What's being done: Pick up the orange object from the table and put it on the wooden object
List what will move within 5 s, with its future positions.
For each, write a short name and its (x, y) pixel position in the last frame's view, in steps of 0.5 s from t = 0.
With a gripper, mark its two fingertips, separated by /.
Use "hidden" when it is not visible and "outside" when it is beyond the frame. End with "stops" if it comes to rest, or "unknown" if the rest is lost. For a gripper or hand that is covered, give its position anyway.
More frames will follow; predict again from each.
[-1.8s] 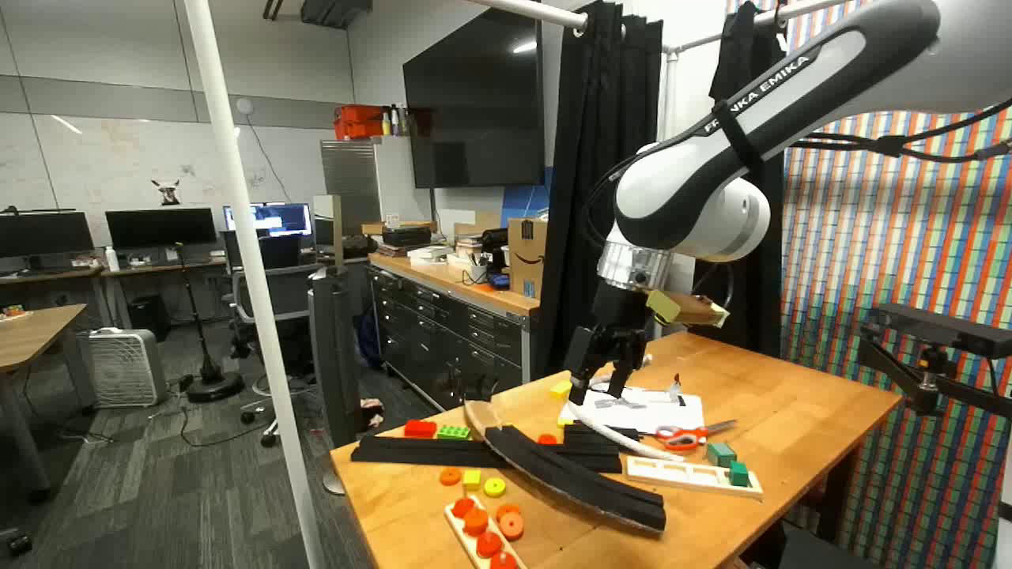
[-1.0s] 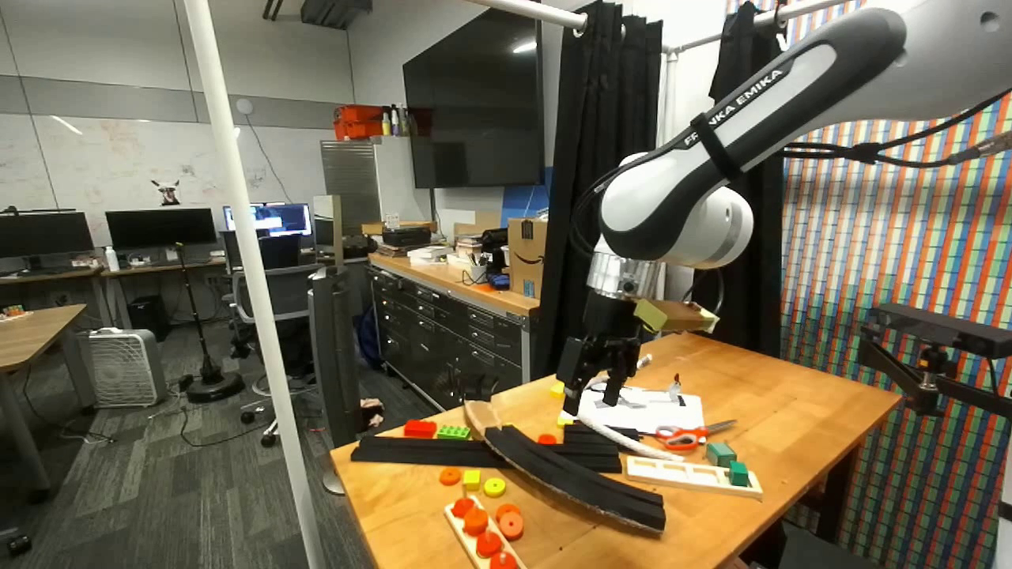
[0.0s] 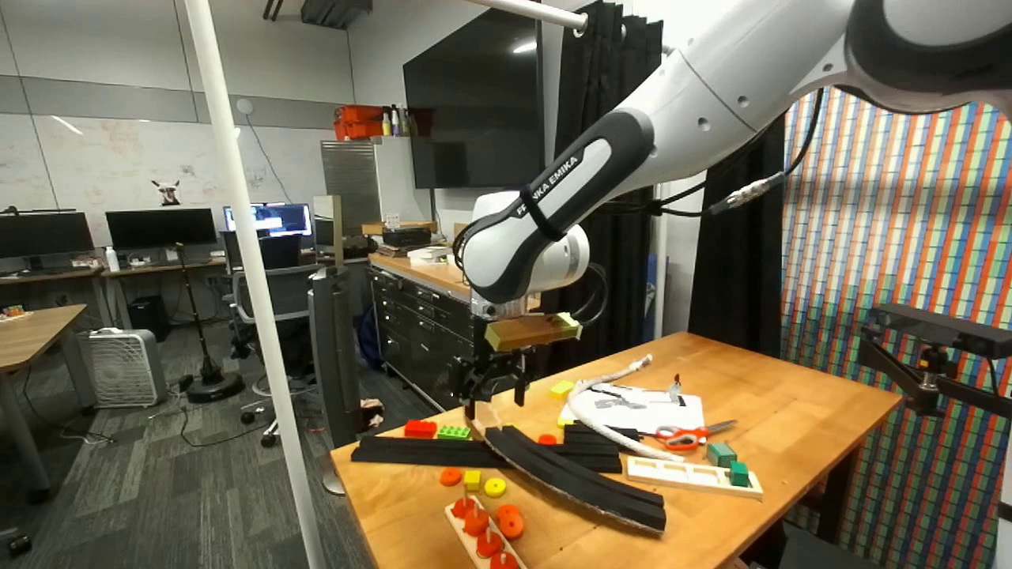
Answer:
gripper: (519, 403)/(474, 416) (474, 412)/(429, 421) (451, 438)/(406, 441) (450, 463)/(406, 464) (449, 475)/(405, 476) (451, 478)/(407, 480) (454, 473)/(409, 474) (461, 467)/(417, 469) (464, 466)/(420, 468) (466, 470)/(422, 472) (472, 472)/(428, 477)

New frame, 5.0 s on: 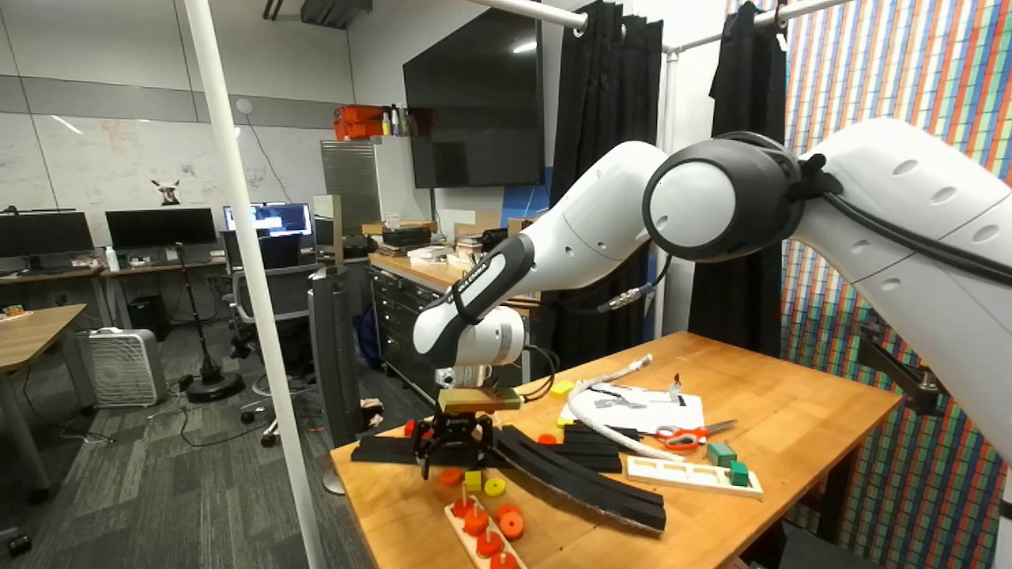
orange ring disc: (451, 476) (451, 476) (452, 476) (453, 473) (453, 466) (457, 453) (463, 449) (471, 456) (484, 471) (498, 492) (504, 508)
gripper: (472, 472)/(428, 477) (474, 471)/(430, 480) (474, 472)/(430, 481) (465, 474)/(443, 479) (465, 473)/(443, 479) (468, 447)/(447, 453) (475, 444)/(454, 453) (482, 452)/(459, 461) (498, 464)/(474, 475) (511, 484)/(488, 497) (519, 508)/(496, 521)

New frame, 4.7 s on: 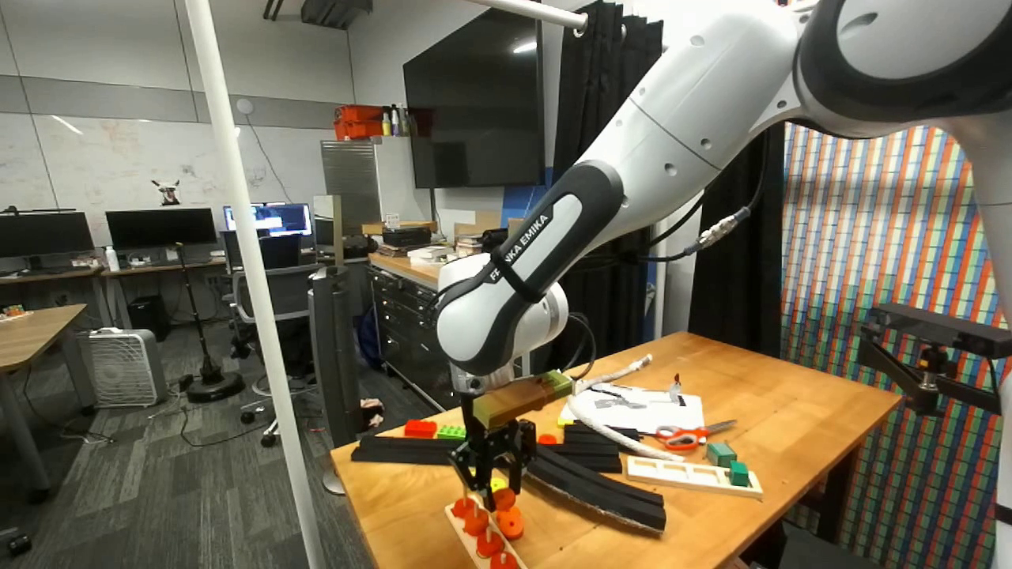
orange ring disc: (503, 499) (505, 513) (508, 526) (508, 536) (506, 541) (504, 547) (502, 552) (502, 553) (505, 553) (511, 556) (512, 558)
gripper: (515, 493)/(492, 506) (519, 513)/(497, 527) (518, 524)/(497, 538) (519, 531)/(498, 546) (516, 537)/(495, 552) (513, 542)/(492, 557) (513, 547)/(491, 561) (511, 547)/(490, 561) (517, 548)/(496, 562) (525, 552)/(502, 567) (540, 531)/(494, 556)

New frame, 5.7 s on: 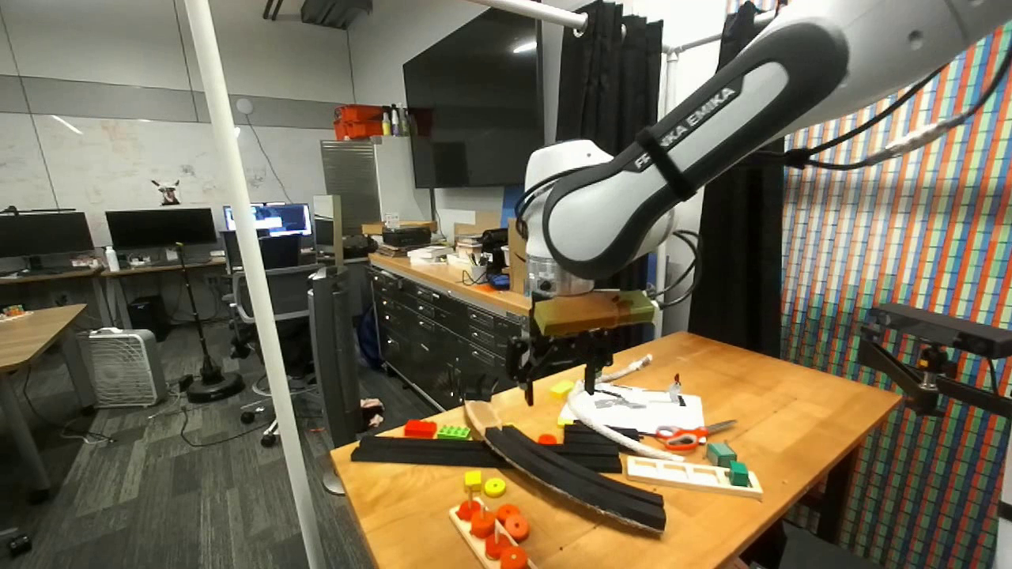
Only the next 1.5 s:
gripper: (585, 393)/(530, 404) (657, 361)/(593, 358) (723, 351)/(658, 357) (756, 348)/(707, 369)

